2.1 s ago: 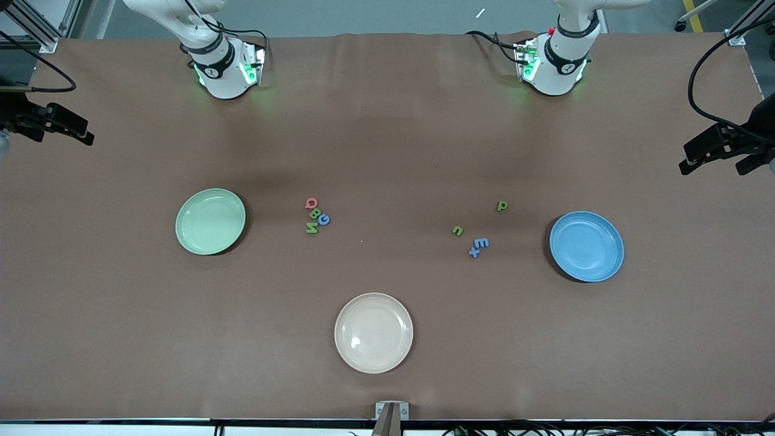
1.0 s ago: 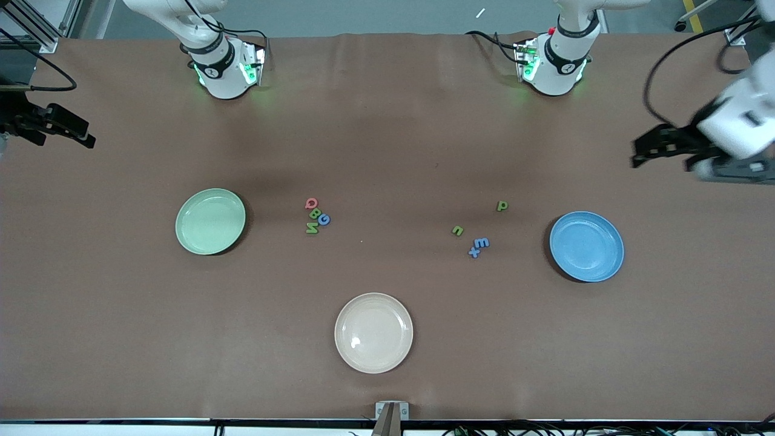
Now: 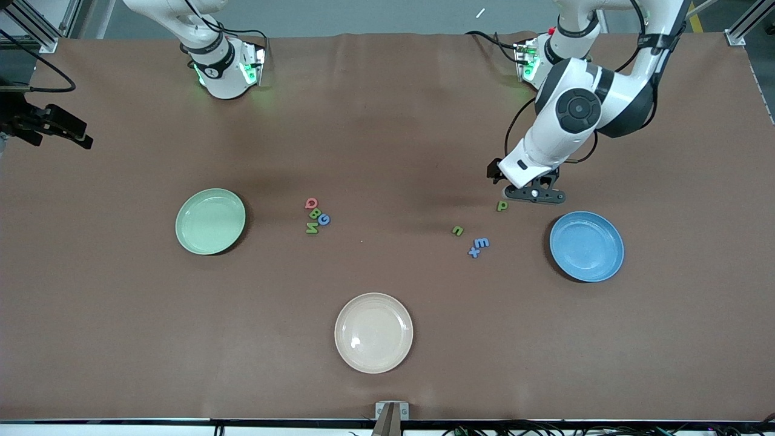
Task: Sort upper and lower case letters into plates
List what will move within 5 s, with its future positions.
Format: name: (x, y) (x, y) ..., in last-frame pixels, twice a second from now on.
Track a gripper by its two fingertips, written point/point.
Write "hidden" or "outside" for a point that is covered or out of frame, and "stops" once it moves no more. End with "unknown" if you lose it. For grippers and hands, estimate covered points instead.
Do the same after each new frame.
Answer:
robot's left gripper: (495, 181)/(530, 185) (488, 191)/(520, 195) (483, 200)/(513, 205) (488, 203)/(512, 207) (493, 204)/(509, 207) (495, 206)/(504, 207) (502, 211)/(512, 212) (552, 217)/(562, 218) (586, 227)/(597, 229) (604, 244)/(614, 245) (600, 248)/(610, 250)

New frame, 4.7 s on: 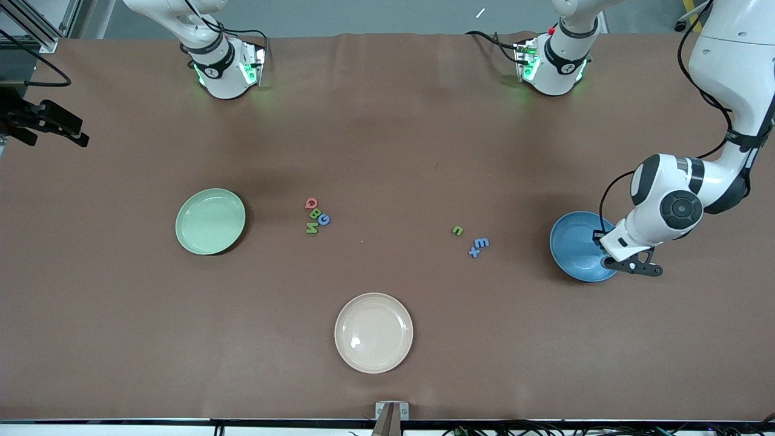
robot's left gripper: (603, 247)/(613, 249) (600, 248)/(610, 250) (578, 244)/(608, 251) (518, 232)/(552, 233) (474, 228)/(506, 226) (469, 237)/(500, 234) (468, 240)/(498, 237) (472, 241)/(498, 239) (475, 243)/(492, 241) (478, 245)/(491, 244) (494, 246)/(508, 244)
robot's right gripper: (38, 142)/(86, 143) (53, 160)/(99, 161) (95, 198)/(137, 197) (179, 210)/(215, 214) (255, 221)/(286, 226) (285, 227)/(311, 233) (296, 231)/(318, 236) (300, 230)/(321, 235) (303, 230)/(321, 234) (306, 230)/(317, 233) (277, 231)/(288, 233)

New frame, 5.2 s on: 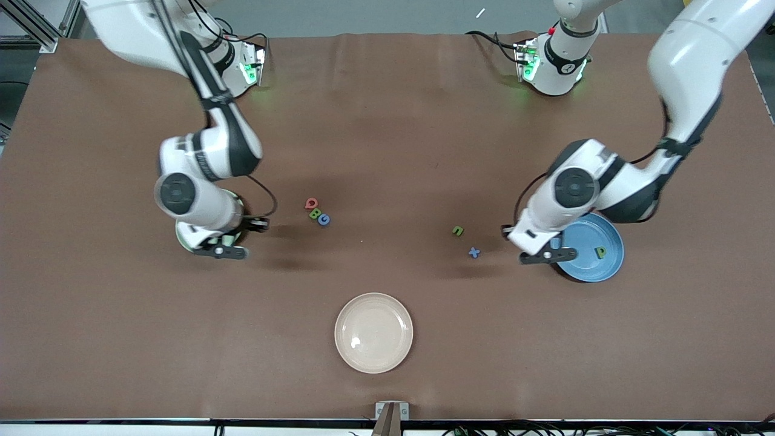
robot's left gripper: (511, 240)/(526, 239) (560, 231)/(575, 232) (580, 232)/(595, 234) (589, 231)/(603, 234) (590, 233)/(604, 237) (586, 232)/(606, 239) (555, 228)/(589, 237) (495, 235)/(529, 233) (466, 250)/(498, 242) (458, 258)/(487, 250) (461, 257)/(484, 251)
robot's right gripper: (251, 228)/(263, 229) (207, 221)/(218, 221) (209, 213)/(220, 213) (206, 209)/(225, 208) (218, 209)/(248, 210) (257, 212)/(287, 215) (283, 220)/(313, 224) (308, 217)/(337, 217) (310, 222)/(337, 218) stops

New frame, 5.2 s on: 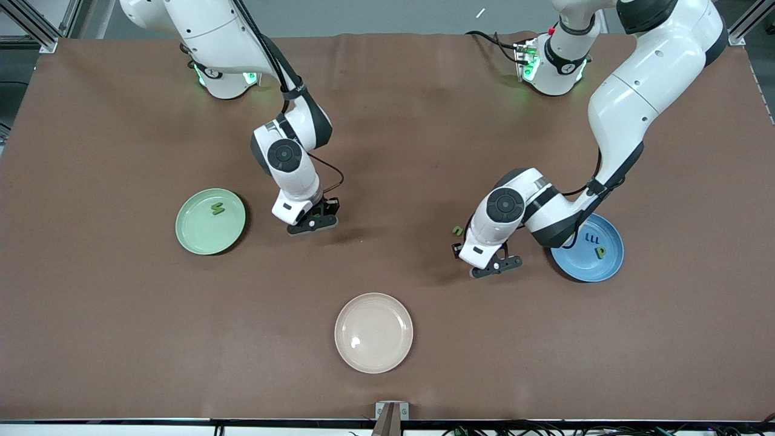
robot's left gripper: (462, 256)/(482, 250) (465, 255)/(477, 252) (466, 255)/(477, 253) (489, 250)/(500, 247) (539, 237)/(551, 237) (570, 244)/(582, 245) (575, 254)/(587, 256) (573, 256)/(585, 259) (569, 256)/(591, 261) (542, 230)/(577, 236) (475, 213)/(509, 216)
robot's right gripper: (315, 223)/(327, 220) (290, 225)/(301, 223) (225, 228)/(236, 224) (220, 221)/(231, 217) (219, 220)/(233, 216) (234, 218)/(264, 214) (281, 213)/(312, 211) (296, 220)/(325, 217) (300, 216)/(326, 212) (307, 212)/(324, 209) (307, 213)/(318, 211)

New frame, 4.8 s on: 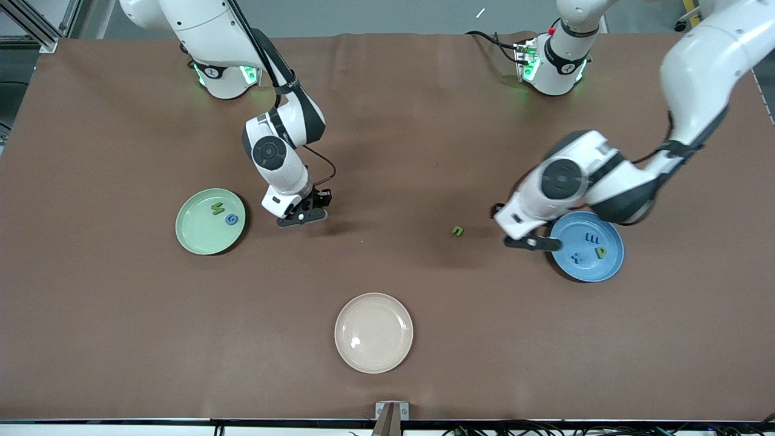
robot's left gripper: (501, 219)/(536, 221) (447, 220)/(479, 221) (442, 230)/(471, 228) (446, 232)/(469, 231) (447, 231)/(465, 230) (450, 231)/(462, 231) (453, 235)/(464, 234) (487, 228)/(499, 228) (547, 226)/(559, 227) (571, 233)/(583, 235) (570, 232)/(581, 233)
robot's right gripper: (309, 212)/(321, 209) (292, 218)/(304, 215) (221, 227)/(233, 221) (202, 219)/(213, 213) (196, 218)/(206, 213) (188, 224)/(211, 214) (232, 208)/(263, 206) (279, 198)/(310, 202) (295, 203)/(320, 207) (305, 201)/(327, 205) (308, 200)/(324, 204)

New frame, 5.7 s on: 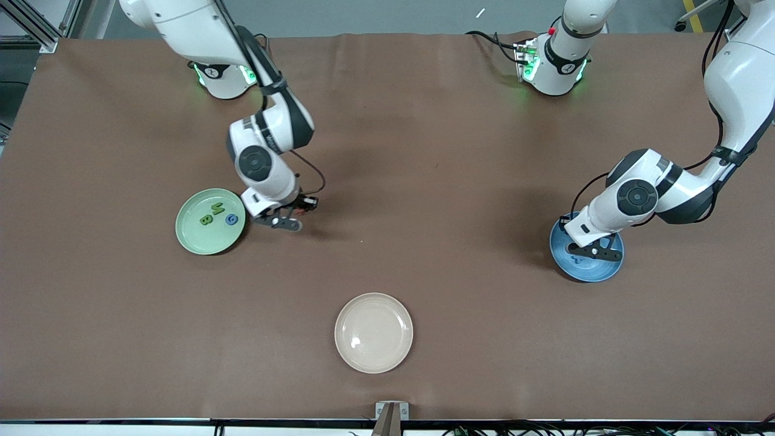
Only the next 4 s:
robot's left gripper: (568, 232)/(582, 234) (559, 233)/(591, 239) (557, 234)/(590, 240) (560, 233)/(593, 239) (568, 223)/(602, 229) (579, 216)/(617, 219) (600, 208)/(640, 210) (633, 200)/(678, 200) (657, 191)/(706, 191)
robot's right gripper: (295, 206)/(306, 208) (235, 222)/(247, 221) (211, 230)/(222, 229) (213, 231)/(225, 229) (211, 231)/(222, 230) (203, 230)/(228, 226) (172, 227)/(205, 221) (112, 215)/(150, 211) (71, 209)/(115, 207)

